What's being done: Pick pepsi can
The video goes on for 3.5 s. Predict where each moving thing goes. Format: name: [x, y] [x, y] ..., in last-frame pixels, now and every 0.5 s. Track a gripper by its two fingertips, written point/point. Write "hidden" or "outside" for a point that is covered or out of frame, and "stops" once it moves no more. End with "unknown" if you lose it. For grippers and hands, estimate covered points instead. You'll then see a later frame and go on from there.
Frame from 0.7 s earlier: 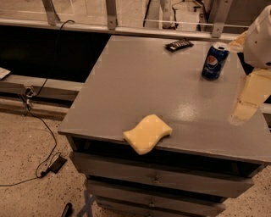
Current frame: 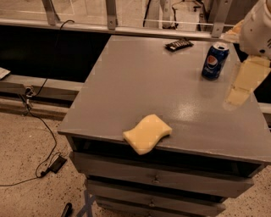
robot gripper: [229, 106]/[223, 38] [220, 82]/[224, 21] [213, 69]/[227, 16] [209, 64]/[229, 21] [207, 63]/[232, 31] [208, 61]/[227, 36] [208, 60]/[221, 42] [209, 59]/[218, 45]

